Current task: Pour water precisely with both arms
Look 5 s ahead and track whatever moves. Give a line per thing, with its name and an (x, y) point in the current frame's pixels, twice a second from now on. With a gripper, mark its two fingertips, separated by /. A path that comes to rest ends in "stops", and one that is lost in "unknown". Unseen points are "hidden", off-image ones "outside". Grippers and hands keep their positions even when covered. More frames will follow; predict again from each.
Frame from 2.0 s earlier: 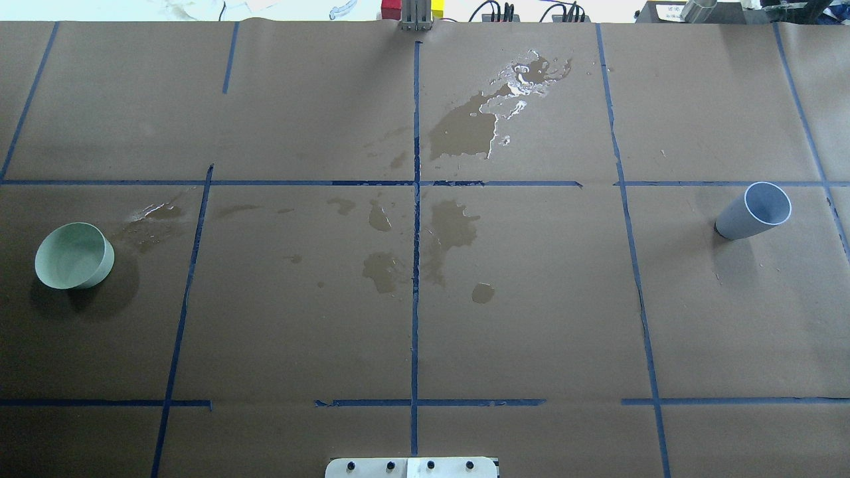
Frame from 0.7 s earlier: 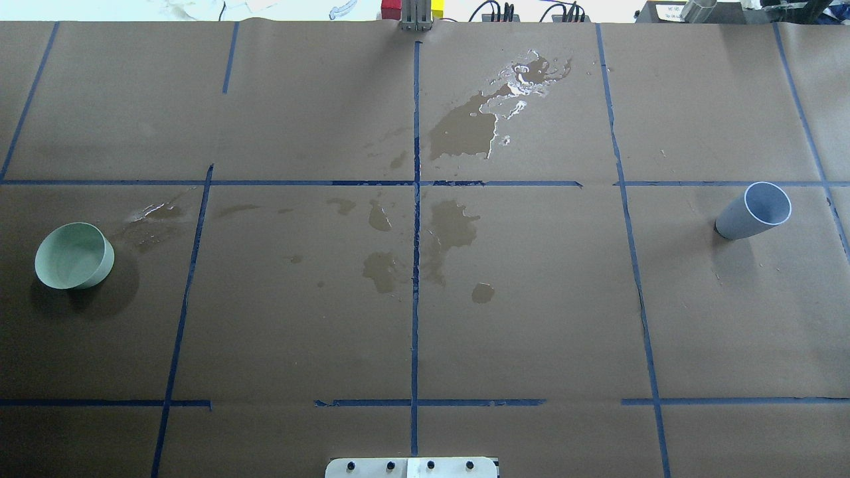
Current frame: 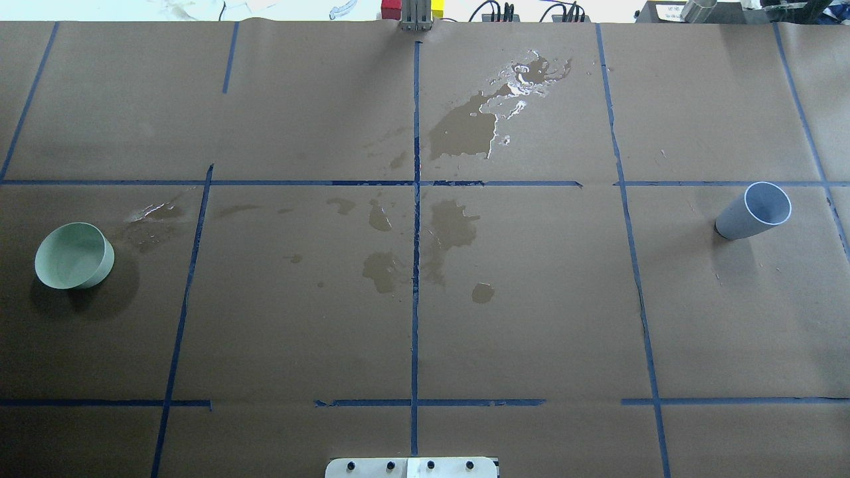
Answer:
light green bowl: (74, 256) (74, 256) (74, 256) (74, 256) (74, 256) (90, 249) (146, 220) (269, 226) (355, 234) (400, 235) (416, 236)
robot's left gripper: outside outside outside (7, 241)/(54, 240) (34, 249)/(74, 249) (62, 253)/(73, 253) (120, 225)/(121, 225) (244, 229)/(245, 229) (335, 242)/(336, 242) (372, 238)/(373, 238) (388, 239)/(390, 239)

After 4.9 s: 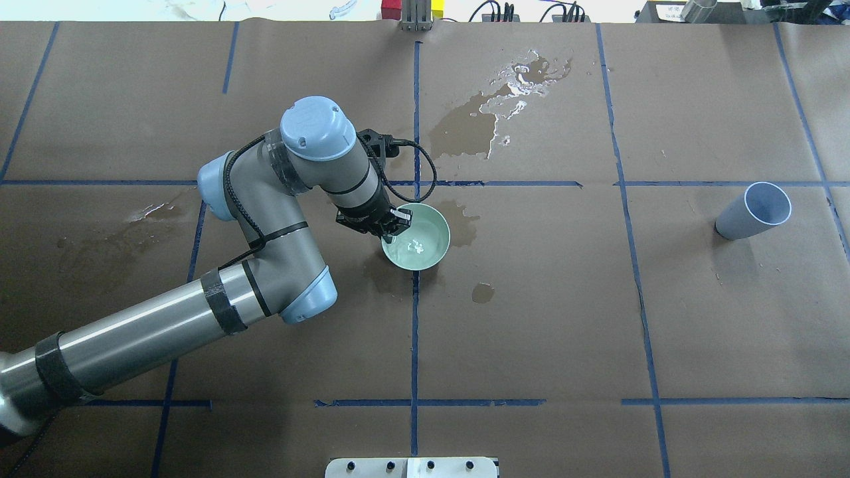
robot's left gripper: (386, 239)/(388, 239) (380, 238)/(399, 240) (353, 236)/(397, 240) (348, 236)/(392, 240) (346, 234)/(390, 238) (343, 234)/(387, 239) stops
robot's right gripper: outside outside (797, 245)/(840, 239) (765, 247)/(814, 245) (753, 249)/(805, 246) (746, 251)/(799, 248) (728, 242)/(779, 241) (724, 238)/(774, 237) (735, 227)/(785, 228) (722, 214)/(771, 217) (722, 210)/(769, 212)

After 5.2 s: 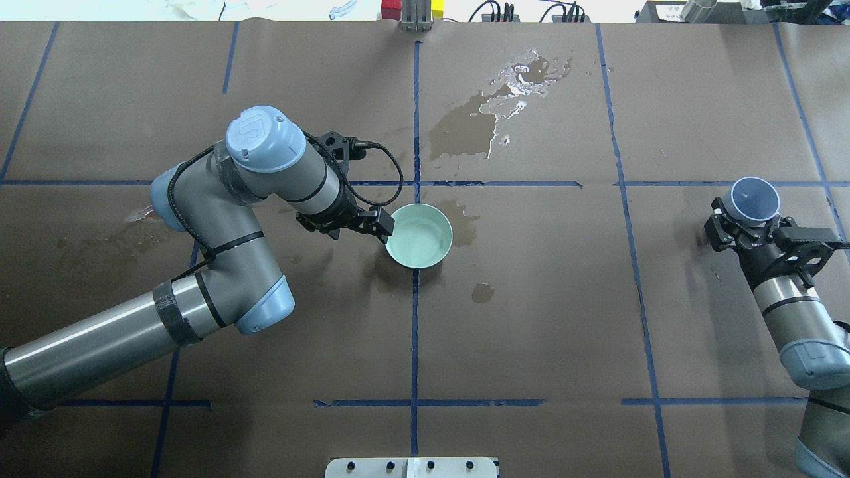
tall blue cup: (745, 206) (717, 188) (680, 167) (597, 163) (515, 181) (480, 196) (473, 203) (469, 207) (471, 209) (474, 209) (478, 210)
robot's left gripper: (340, 235)/(384, 239) (340, 236)/(385, 239) (338, 236)/(383, 239) (332, 231)/(377, 234) (318, 213)/(364, 214) (310, 203)/(356, 204) stops
robot's right gripper: (718, 206)/(761, 208) (699, 192)/(739, 192) (649, 171)/(688, 165) (563, 168)/(604, 159) (472, 187)/(514, 172) (460, 205)/(498, 184) (455, 209)/(491, 185) (452, 213)/(483, 186) (457, 215)/(481, 185) stops

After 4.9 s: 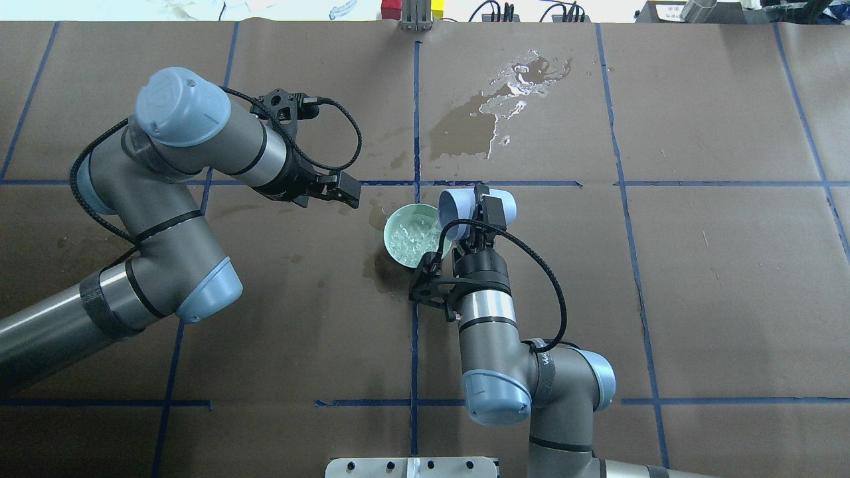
tall blue cup: (477, 210) (479, 210) (474, 210) (489, 210) (563, 209) (637, 208) (700, 213) (740, 213) (759, 212) (769, 215) (772, 218)
robot's right gripper: (463, 216)/(480, 186) (467, 216)/(482, 186) (460, 215)/(483, 186) (458, 210)/(499, 188) (512, 199)/(564, 186) (591, 201)/(641, 199) (668, 211)/(711, 212) (710, 214)/(750, 215) (729, 210)/(770, 212) (739, 216)/(779, 218) (742, 220)/(782, 221)

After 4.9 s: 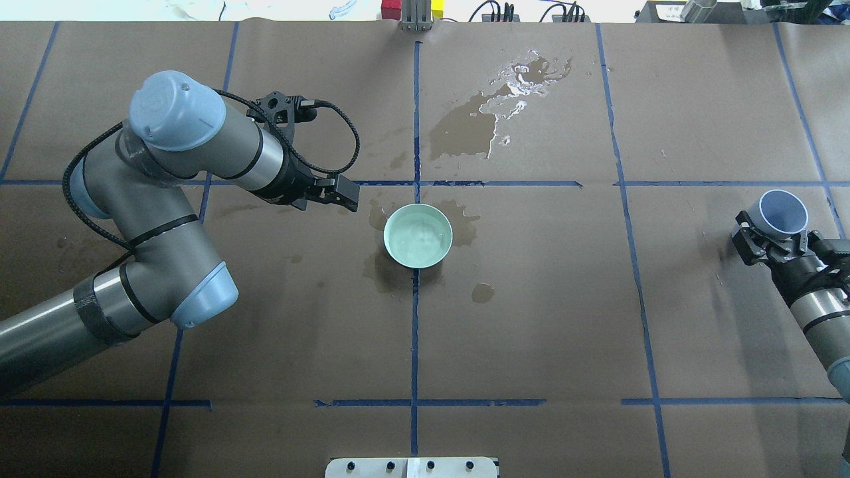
robot's left gripper: (308, 205)/(354, 206) (308, 205)/(355, 207) (308, 205)/(355, 207) (308, 205)/(355, 207) (310, 206)/(357, 206) (311, 208)/(359, 208) (315, 213)/(362, 212) (327, 218)/(374, 218) (343, 221)/(391, 218) (353, 234)/(401, 230) (366, 247)/(403, 242)
robot's right gripper: (742, 219)/(781, 221) (746, 222)/(785, 223) (747, 225)/(793, 227) (754, 220)/(799, 220) (770, 207)/(818, 205) (787, 186)/(835, 184) (823, 159)/outside outside outside outside outside

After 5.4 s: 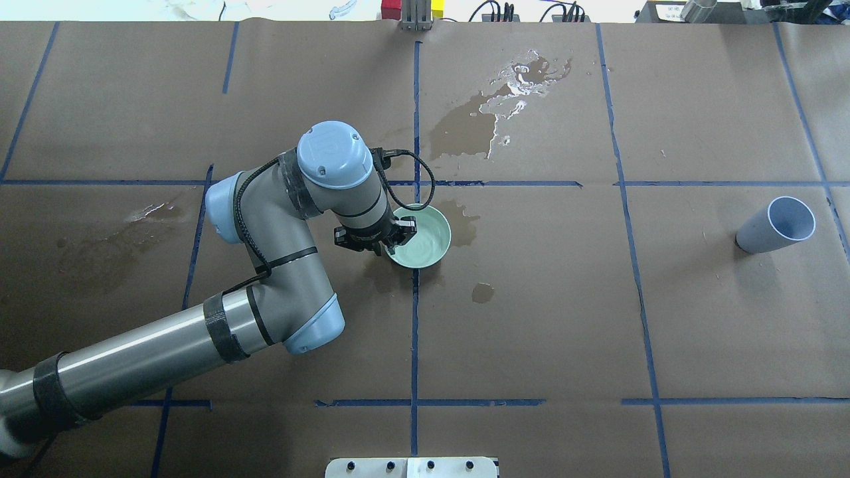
light green bowl: (418, 235) (386, 221) (353, 208) (253, 195) (151, 195) (81, 216) (64, 231) (72, 239) stops
robot's left gripper: (376, 251)/(394, 249) (381, 236)/(382, 235) (321, 214)/(322, 213) (231, 199)/(232, 199) (127, 196)/(128, 196) (55, 214)/(57, 214) (39, 230)/(40, 230) (33, 231)/(42, 233) (4, 201)/(40, 208) outside outside

